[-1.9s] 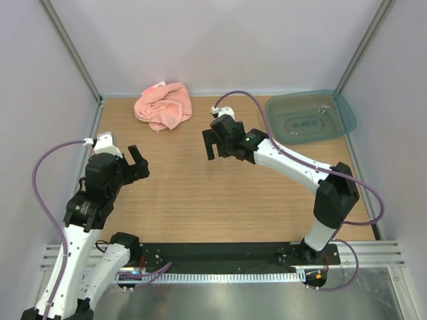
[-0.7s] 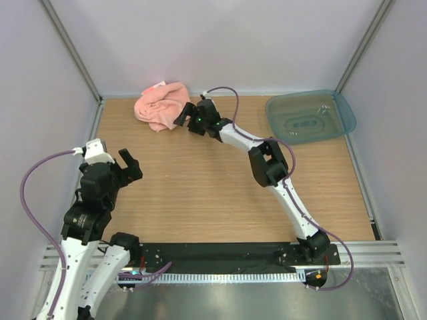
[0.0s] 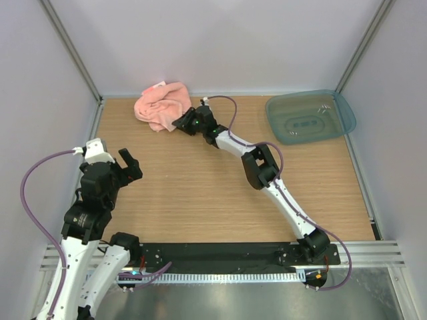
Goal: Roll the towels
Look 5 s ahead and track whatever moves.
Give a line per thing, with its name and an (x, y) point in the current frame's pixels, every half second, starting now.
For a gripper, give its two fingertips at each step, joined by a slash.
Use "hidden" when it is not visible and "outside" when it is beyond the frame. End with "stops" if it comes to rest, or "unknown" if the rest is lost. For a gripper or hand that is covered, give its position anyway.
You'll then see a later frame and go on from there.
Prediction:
large pink towel: (163, 106) (163, 107) (183, 120) (220, 148) (225, 151) (227, 152) (227, 152) (227, 153) (226, 151) (217, 156) (208, 171)
robot's left gripper: (112, 169)/(137, 160) (112, 169)/(137, 160) (112, 169)/(136, 160) (137, 169)/(159, 161) (149, 146)/(167, 136) (150, 136)/(164, 128) (151, 139)/(162, 133) (155, 134)/(159, 132) (155, 130)/(155, 130) (140, 133)/(141, 132) (125, 150)/(125, 149)
robot's right gripper: (172, 125)/(176, 128) (172, 127)/(172, 128) (204, 97)/(204, 97) (258, 177)/(258, 177) (272, 167)/(272, 167) (271, 168)/(271, 168) (267, 168)/(267, 168) (266, 168)/(267, 168) (268, 163)/(268, 163) (273, 155)/(274, 155) (279, 159)/(279, 159)

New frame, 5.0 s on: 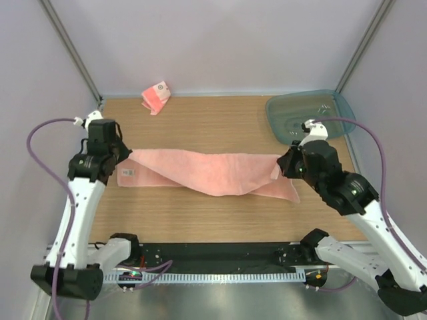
large pink towel: (207, 173) (197, 179) (188, 182) (184, 183) (182, 181) (180, 180) (180, 180) (185, 177) (189, 169) (190, 167) (192, 172)
robot's left gripper: (123, 150)/(123, 150) (97, 150)/(97, 149) (103, 140)/(103, 140) (94, 139)/(101, 133) (98, 154)/(112, 142) (105, 166)/(121, 153) stops
robot's right gripper: (279, 160)/(280, 160) (277, 151)/(277, 151) (258, 144)/(264, 147) (260, 130)/(277, 139) (248, 161)/(266, 166) (253, 161)/(272, 165) (257, 167)/(262, 168) (258, 140)/(259, 140) (250, 130)/(267, 139) (248, 161)/(266, 166) (254, 178)/(271, 183)

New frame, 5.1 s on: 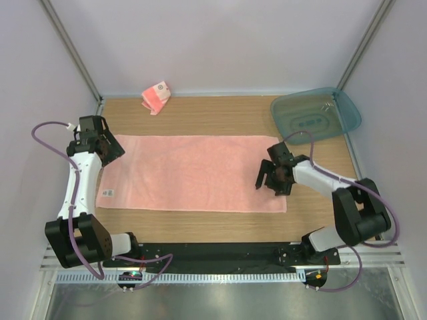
robot's left gripper: (102, 167)/(119, 155) (103, 174)/(119, 160) (92, 206)/(96, 186) (95, 214)/(95, 197) (100, 208)/(101, 195) (101, 203)/(101, 199) (95, 191)/(95, 191) (103, 183)/(103, 183) (104, 181)/(104, 181) (104, 182)/(104, 182) (102, 184)/(102, 184)
robot's right gripper: (258, 188)/(276, 194) (263, 179)/(283, 187) (246, 170)/(266, 174) (238, 177)/(258, 180) (238, 177)/(257, 180) (239, 178)/(258, 182) (251, 176)/(270, 181) (277, 188)/(295, 198) (278, 208)/(292, 216) (276, 215)/(284, 219) (281, 211)/(282, 212)

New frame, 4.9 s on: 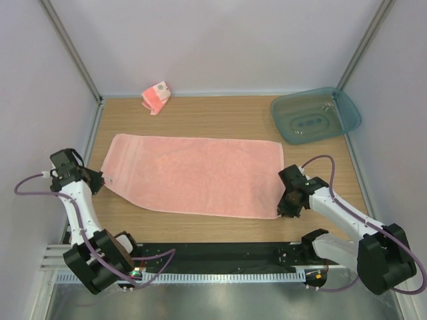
large pink towel: (195, 176) (199, 180) (197, 173) (195, 168) (193, 164) (195, 163) (195, 162) (197, 162) (204, 162) (209, 164) (209, 165)
robot's left gripper: (103, 183)/(103, 183) (99, 188)/(99, 188) (102, 178)/(102, 178) (97, 161)/(97, 161) (105, 146)/(105, 146) (109, 145)/(109, 145) (111, 147)/(117, 141) (120, 176)/(124, 170) (119, 179)/(123, 174) (117, 183)/(122, 177) (115, 185)/(120, 181)
robot's right gripper: (280, 214)/(281, 215) (288, 207)/(290, 208) (283, 176)/(285, 177) (279, 149)/(280, 149) (278, 146)/(279, 146) (277, 144)/(279, 145) (269, 130)/(287, 139) (233, 147)/(242, 149) (252, 155)/(258, 158) (248, 158)/(262, 163) (171, 165)/(173, 166)

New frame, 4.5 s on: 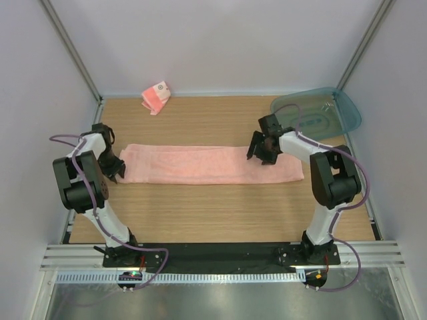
robot's left gripper: (117, 183)/(122, 177) (115, 185)/(120, 181) (116, 184)/(118, 182) (113, 183)/(116, 181) (111, 184)/(113, 182) (102, 182)/(104, 180) (105, 177)/(111, 172) (125, 185)/(133, 176) (130, 183)/(132, 181) (107, 179)/(108, 178) (121, 176)/(130, 167)
robot's right gripper: (248, 158)/(262, 163) (171, 165)/(173, 166) (159, 187)/(159, 187) (183, 182)/(184, 182) (220, 187)/(220, 187) (244, 183)/(244, 183) (247, 179)/(257, 184) (247, 170)/(259, 175) (248, 172)/(260, 176) stops

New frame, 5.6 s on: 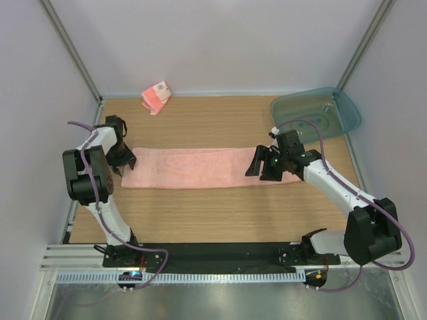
large pink towel: (211, 168) (211, 168) (206, 169) (199, 171) (199, 171) (204, 172) (207, 172) (204, 172) (188, 172) (179, 175) (175, 173)
robot's left gripper: (122, 175)/(132, 169) (127, 172)/(127, 172) (119, 175)/(119, 175) (96, 177)/(109, 172) (108, 161)/(124, 154) (111, 161)/(126, 154) (121, 158)/(136, 153) (123, 168)/(140, 162) (108, 167)/(126, 159) (104, 167)/(122, 158) (102, 167)/(121, 158)
robot's right gripper: (246, 174)/(260, 178) (246, 177)/(259, 181) (244, 176)/(257, 180) (254, 175)/(270, 180) (281, 174)/(297, 184) (289, 175)/(297, 181) (306, 168)/(307, 169) (257, 140)/(258, 140) (186, 143)/(186, 143) (159, 152)/(160, 152) (138, 167)/(140, 167)

